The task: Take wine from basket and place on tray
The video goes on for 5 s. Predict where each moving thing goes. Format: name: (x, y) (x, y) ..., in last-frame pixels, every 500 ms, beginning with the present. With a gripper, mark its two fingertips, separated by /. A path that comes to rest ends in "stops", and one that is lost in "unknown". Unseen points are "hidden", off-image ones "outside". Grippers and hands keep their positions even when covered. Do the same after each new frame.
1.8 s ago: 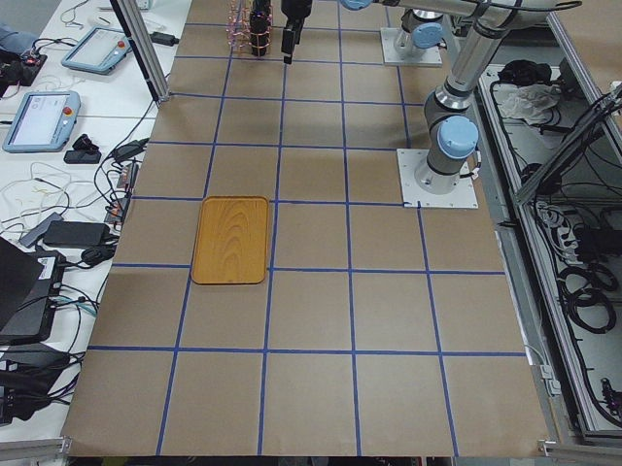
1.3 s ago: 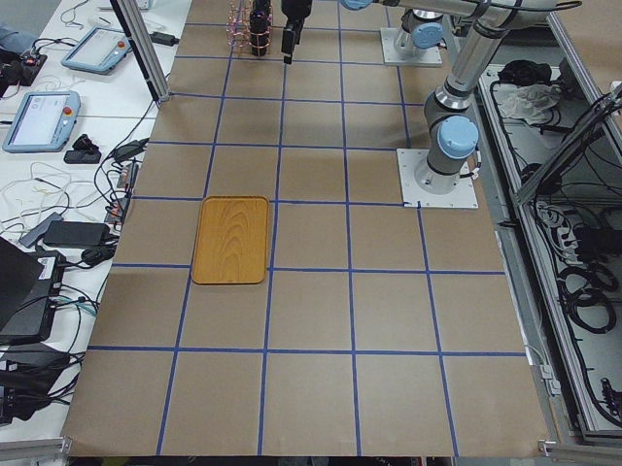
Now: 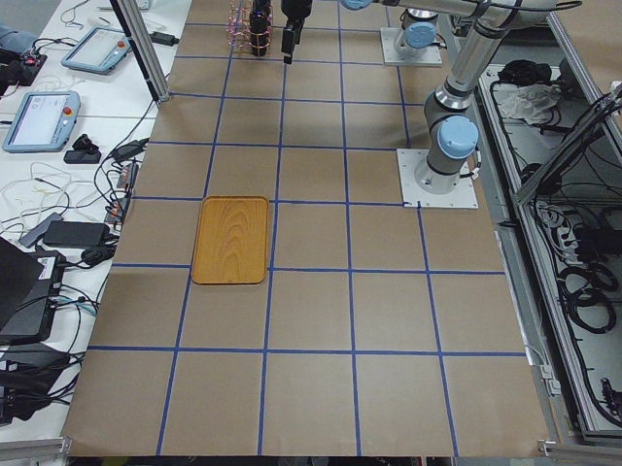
dark wine bottle: (261, 14) (261, 14) (261, 14) (261, 14) (261, 14) (261, 14) (261, 10) (261, 5) (266, 2) (272, 2) (279, 1)

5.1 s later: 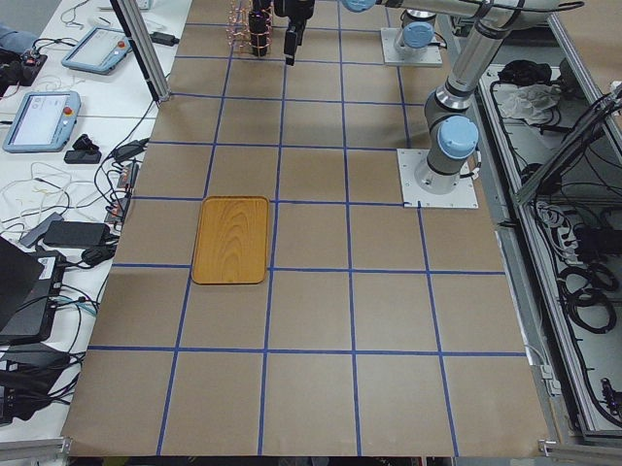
dark wine bottle: (280, 1) (285, 10) (283, 43) (284, 68) (290, 79) (296, 87) stops
robot's right gripper: outside outside (273, 1)/outside (275, 33)/(277, 28) (282, 49)/(284, 43) (284, 53)/(286, 48) (287, 59)/(289, 52) (285, 47)/(289, 32) (270, 13)/outside outside outside

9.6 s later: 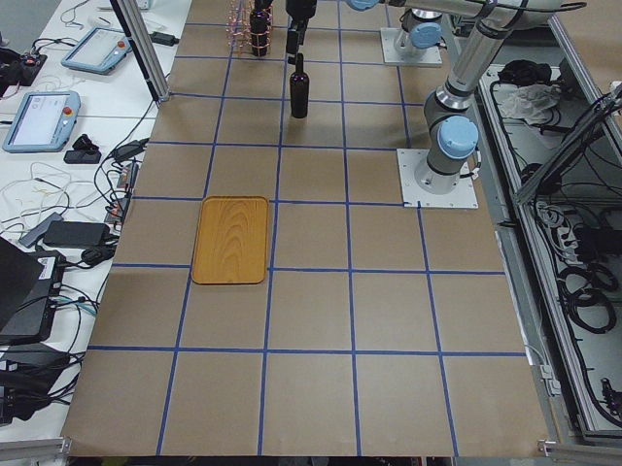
robot's left gripper: (291, 64)/(298, 45) (291, 64)/(298, 45) (291, 64)/(298, 45) (291, 64)/(298, 46) (290, 66)/(297, 47) (290, 67)/(295, 47) (290, 56)/(293, 37) (292, 58)/(294, 39) (298, 70)/(301, 53) (299, 72)/(301, 55) (297, 71)/(299, 58)

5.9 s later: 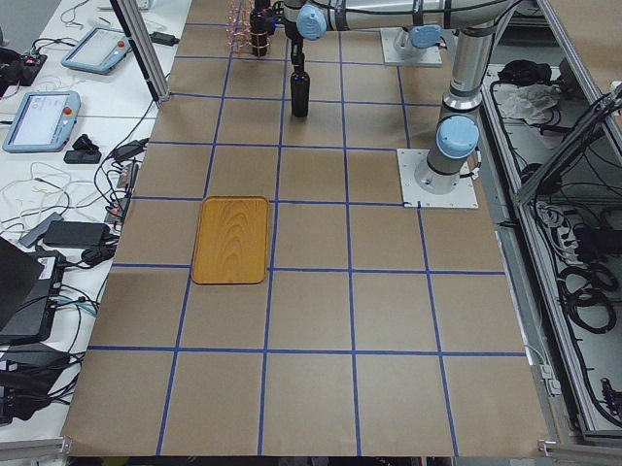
dark wine bottle: (299, 89) (294, 89) (286, 98) (270, 130) (255, 162) (242, 190) (237, 204) (231, 218) (234, 222) stops
robot's left gripper: (298, 70)/(299, 63) (295, 68)/(296, 61) (286, 69)/(287, 62) (265, 86)/(267, 79) (252, 134)/(254, 126) (234, 173)/(236, 164) (225, 195)/(227, 186) (225, 202)/(227, 192) (228, 208)/(230, 198) (228, 213)/(231, 192) (241, 190)/(244, 167)

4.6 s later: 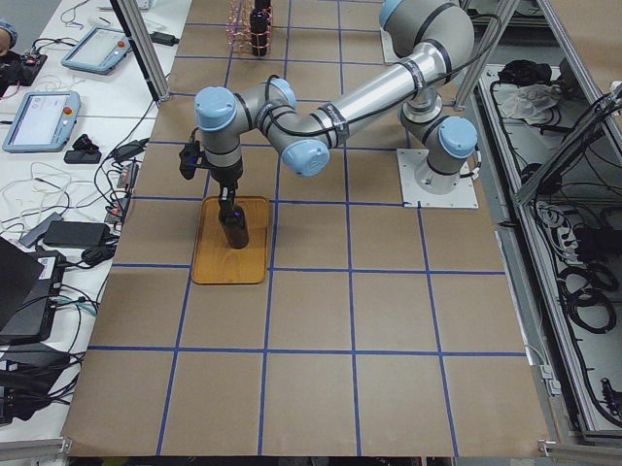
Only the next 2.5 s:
robot's left gripper: (230, 212)/(233, 190) (246, 172)/(250, 151) (259, 103)/(261, 84) (282, 65)/(283, 48) (290, 56)/(293, 38) (291, 56)/(294, 38)

